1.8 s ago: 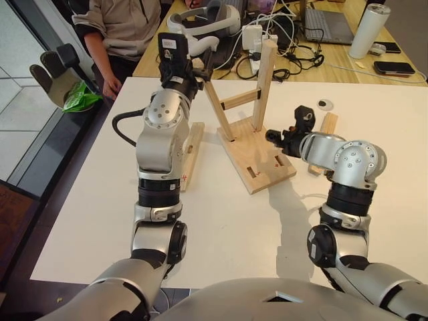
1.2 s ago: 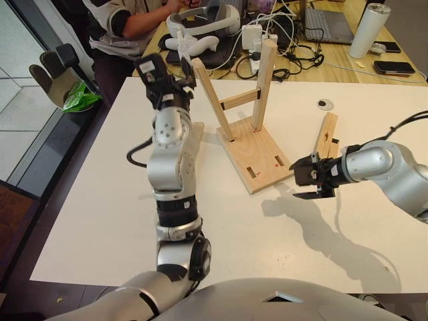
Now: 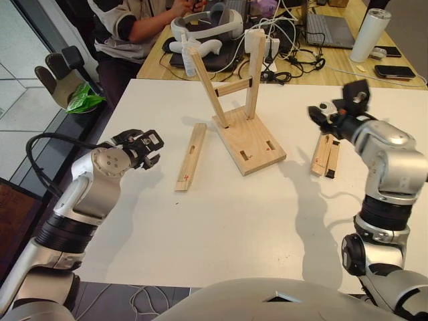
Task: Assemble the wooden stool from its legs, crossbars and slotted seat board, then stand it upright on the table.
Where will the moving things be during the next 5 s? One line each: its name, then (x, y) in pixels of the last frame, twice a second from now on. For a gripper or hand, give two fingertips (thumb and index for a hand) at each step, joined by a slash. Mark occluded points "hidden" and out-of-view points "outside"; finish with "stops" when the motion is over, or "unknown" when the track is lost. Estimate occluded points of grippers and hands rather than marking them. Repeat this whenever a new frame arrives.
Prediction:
wooden leg marked 4: (190, 156) (190, 156) (190, 156) (201, 155) (211, 154) (220, 153) stops
short wooden crossbar with black ends: (332, 159) (332, 159) (332, 159) (331, 159) (331, 159) (334, 159) (346, 162) (349, 162) (345, 108) (302, 62) (276, 71)
left gripper: (137, 132)/(156, 158) (158, 132)/(175, 155) (161, 133)/(179, 157) (176, 124)/(196, 146) (192, 114)/(212, 134) (206, 108)/(228, 126) (209, 110)/(233, 127) (206, 100)/(235, 107) (221, 67)/(253, 68) (261, 48)/(290, 51) (253, 76)/(277, 86)
right gripper: (308, 109)/(329, 103) (355, 142)/(364, 140) (360, 155)/(368, 152) (348, 156)/(356, 153) (337, 157)/(344, 154) (331, 159)/(338, 156) (339, 162)/(347, 160) (342, 166)/(352, 163) (339, 118)/(352, 116) (298, 79)/(313, 75) (272, 89)/(287, 83)
hand on the left: (187, 3)/(192, 7) (185, 3)/(191, 8) (179, 2)/(183, 6) (180, 1)/(185, 4) (180, 1)/(187, 3) (182, 0)/(189, 2) stops

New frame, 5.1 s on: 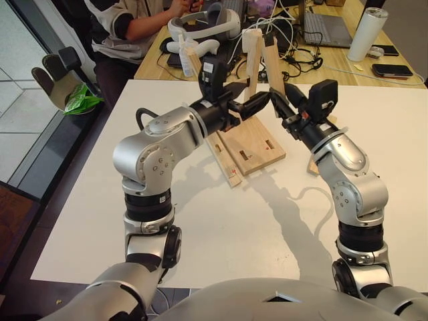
short wooden crossbar with black ends: (275, 72) (259, 80) (258, 82) (258, 83) (252, 93) (249, 100) (240, 101) (221, 94) (208, 113) (202, 126) (207, 128)
left gripper: (249, 82)/(271, 94) (281, 82)/(288, 86) (269, 88)/(275, 91) (258, 94)/(263, 97) (258, 97)/(262, 100) (258, 101)/(262, 104) (249, 100)/(254, 103) (228, 91)/(233, 94) (212, 110)/(217, 112) (202, 123)/(209, 124) (205, 124)/(213, 124)
right gripper: (270, 90)/(286, 84) (259, 105)/(278, 95) (259, 104)/(275, 94) (258, 104)/(272, 93) (252, 112)/(266, 100) (249, 119)/(262, 106) (248, 128)/(260, 114) (243, 144)/(255, 127) (272, 121)/(288, 115) (292, 106)/(310, 108) (292, 106)/(310, 108)

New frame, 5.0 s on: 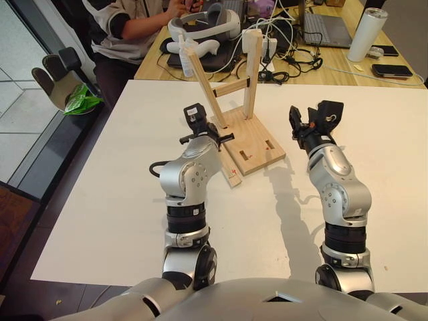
wooden leg marked 4: (220, 153) (214, 156) (207, 159) (206, 160) (206, 160) (207, 160) (207, 159) (205, 158) (182, 165) (188, 162) (198, 161)
short wooden crossbar with black ends: (207, 128) (202, 129) (198, 130) (190, 130) (196, 134) (198, 137) (197, 138) hidden (173, 142) (179, 140) (191, 139)
left gripper: (205, 124)/(213, 124) (200, 126)/(207, 126) (194, 127)/(202, 127) (187, 128)/(195, 128) (192, 131)/(200, 132) (194, 135)/(202, 135) (194, 134)/(202, 134) (194, 129)/(203, 131) (170, 139)/(178, 140) (176, 137)/(184, 139) (188, 137)/(196, 140)
right gripper: (292, 106)/(310, 108) (296, 101)/(315, 103) (301, 97)/(319, 99) (302, 95)/(320, 97) (299, 93)/(317, 94) (297, 92)/(315, 94) (297, 92)/(315, 93) (299, 90)/(317, 92) (303, 90)/(321, 92) stops
hand on the left: (183, 1)/(187, 7) (183, 1)/(188, 5) (183, 1)/(189, 4) (185, 0)/(191, 4) (184, 1)/(189, 6) (186, 1)/(192, 4) (187, 0)/(195, 2) (187, 0)/(194, 3) (184, 1)/(189, 6) stops

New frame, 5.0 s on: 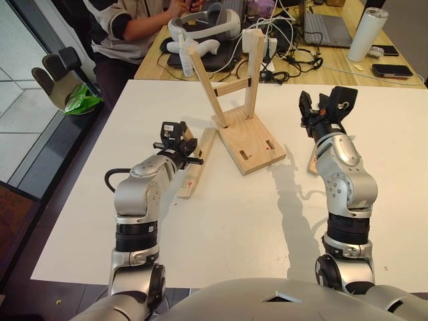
left gripper: (188, 137)/(196, 140) (184, 121)/(195, 127) (161, 58)/(181, 61) (171, 69)/(192, 72) (180, 77)/(200, 79) (167, 51)/(189, 54) (167, 86)/(186, 88) (151, 32)/(176, 33) (181, 83)/(200, 85) (179, 28)/(201, 30) (156, 84)/(175, 84)
right gripper: (303, 91)/(321, 93) (303, 90)/(321, 93) (301, 90)/(319, 92) (299, 91)/(317, 93) (298, 91)/(316, 93) (297, 91)/(315, 93) (294, 89)/(312, 90) stops
hand on the left: (183, 1)/(188, 5) (181, 1)/(186, 6) (170, 2)/(175, 6) (173, 2)/(178, 7) (181, 1)/(187, 4) (171, 1)/(176, 5) (89, 8)/(84, 6) (65, 20)/(58, 18) (65, 22)/(58, 20) (64, 23)/(56, 21) (70, 29)/(64, 27)

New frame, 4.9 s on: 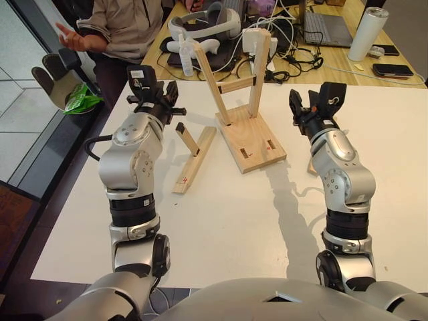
wooden leg marked 4: (195, 159) (195, 159) (197, 157) (199, 155) (196, 153) (186, 150) (186, 150) (186, 150) (186, 150) (186, 150) (174, 138)
short wooden crossbar with black ends: (188, 140) (188, 140) (191, 137) (190, 136) (179, 141) (167, 146) (167, 146) (167, 146) (167, 146) (167, 146) (150, 130)
left gripper: (155, 80)/(175, 81) (160, 98)/(178, 98) (195, 78)/(210, 82) (214, 74)/(228, 80) (179, 121)/(194, 124) (167, 122)/(183, 124) (166, 126)/(181, 129) (169, 141)/(182, 145) (172, 155)/(183, 159) (173, 165)/(183, 170) (160, 158)/(169, 162)
right gripper: (292, 89)/(310, 90) (291, 90)/(309, 92) (289, 90)/(307, 91) (288, 89)/(306, 91) (289, 89)/(306, 91) (287, 90)/(305, 92) (287, 93)/(305, 94) (285, 96)/(302, 97) stops
hand on the left: (66, 28)/(56, 23) (86, 31)/(94, 42) outside outside outside outside outside outside outside outside outside

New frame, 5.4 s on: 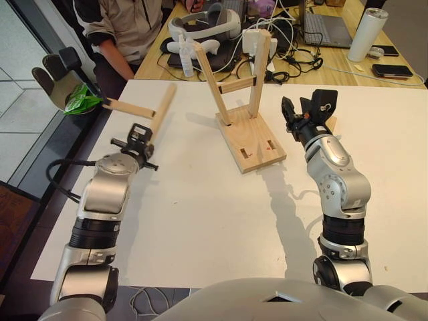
wooden leg marked 4: (157, 121) (168, 70) (188, 28) (214, 27) (237, 33) (242, 33) (243, 31) (236, 34) (241, 49) (271, 58) (300, 104)
short wooden crossbar with black ends: (129, 109) (149, 55) (183, 9) (207, 0) (220, 4) (229, 3) (237, 0) (231, 1) (215, 18) (242, 37) (271, 102)
left gripper: (142, 143)/(152, 147) (145, 90)/(155, 98) (156, 42)/(167, 54) (175, 43)/(185, 56) (186, 53)/(195, 64) (191, 46)/(200, 60) (194, 35)/(203, 52) (187, 29)/(206, 59) (184, 37)/(210, 76) (196, 69)/(222, 93) (187, 92)/(219, 92)
right gripper: (283, 96)/(300, 97) (283, 54)/(289, 64) (283, 9)/(277, 28) (293, 0)/(276, 26) (304, 0)/(285, 13) (302, 0)/(287, 10) (296, 0)/(286, 10) (287, 0)/(279, 13) (277, 3)/(275, 21) (300, 18)/(300, 35) (316, 72)/(321, 84)

